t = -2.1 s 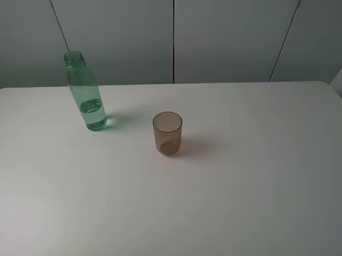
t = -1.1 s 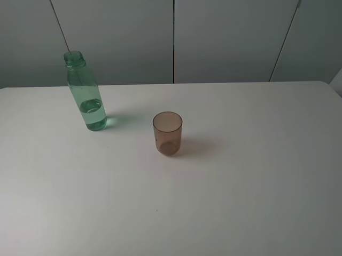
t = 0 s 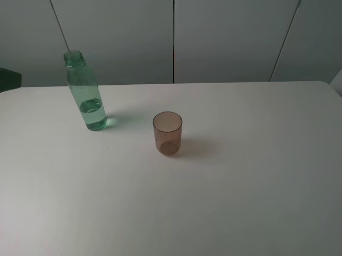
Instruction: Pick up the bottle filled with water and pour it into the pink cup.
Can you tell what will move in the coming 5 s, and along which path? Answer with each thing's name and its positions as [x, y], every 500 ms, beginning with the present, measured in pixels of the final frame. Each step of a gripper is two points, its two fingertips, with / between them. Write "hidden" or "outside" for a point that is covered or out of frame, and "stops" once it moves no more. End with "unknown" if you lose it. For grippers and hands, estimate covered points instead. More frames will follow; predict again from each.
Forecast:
black robot gripper: [21, 80]/[0, 72] [38, 94]/[3, 86] [52, 103]/[11, 94] [63, 107]/[23, 99] [74, 111]/[35, 104] [85, 113]/[48, 104] [94, 109]/[59, 100] [103, 107]/[69, 99] [106, 103]/[72, 95] [108, 101]/[75, 92] [109, 103]/[77, 93]

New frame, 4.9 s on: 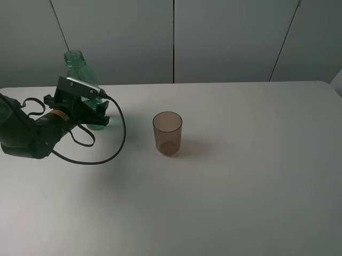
green transparent bottle: [86, 92] [86, 92] [86, 92] [90, 91] [97, 80] [117, 51] [141, 38] [152, 44] [155, 58] [160, 74] [161, 82]
black robot gripper: [109, 103]/[76, 94] [110, 101]/[77, 92] [110, 106]/[78, 97] [108, 106]/[81, 98] [112, 97]/[88, 88] [133, 70]/[108, 57] [154, 58]/[132, 38] [163, 62]/[143, 39] [167, 72]/[151, 49] [168, 84]/[165, 59] [166, 89]/[170, 64]

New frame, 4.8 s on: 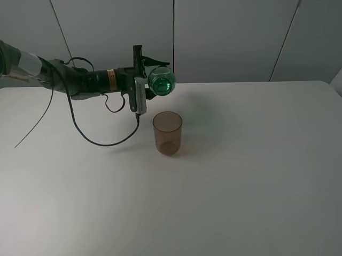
green transparent bottle: [161, 81] [161, 84] [163, 83] [164, 82] [165, 81] [165, 79] [166, 77] [167, 76] [167, 75] [168, 74] [169, 70]
black robot gripper: [166, 89]/[170, 63] [165, 89]/[170, 65] [167, 84]/[172, 60] [167, 82]/[173, 60] [168, 80]/[174, 60] [168, 77]/[174, 57] [168, 75]/[176, 55] [169, 73]/[177, 55] [169, 71]/[178, 54] [170, 68]/[179, 53] [172, 63]/[180, 48]

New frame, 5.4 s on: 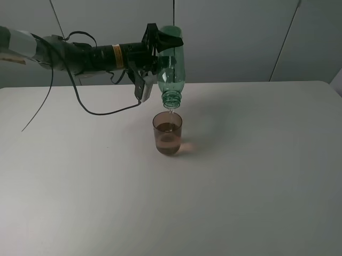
green transparent bottle: [171, 66] [170, 67] [168, 70] [161, 69] [141, 57] [110, 57] [80, 72] [71, 81] [74, 88] stops
black robot gripper: [174, 58]/[183, 43] [174, 57]/[183, 47] [171, 67]/[178, 49] [167, 77]/[163, 54] [155, 78]/[131, 63] [130, 76]/[104, 71] [103, 88]/[77, 86] [93, 97]/[67, 94] [95, 103]/[68, 100] [95, 103]/[68, 101] [97, 107]/[65, 102]

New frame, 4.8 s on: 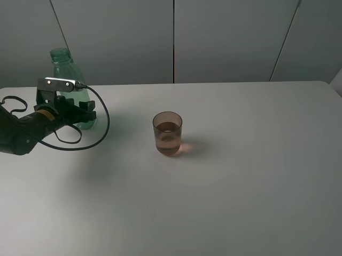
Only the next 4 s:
black robot gripper: [95, 103]/[68, 101] [98, 110]/[63, 104] [96, 115]/[61, 107] [80, 124]/[42, 107] [37, 95]/[5, 79] outside outside outside outside

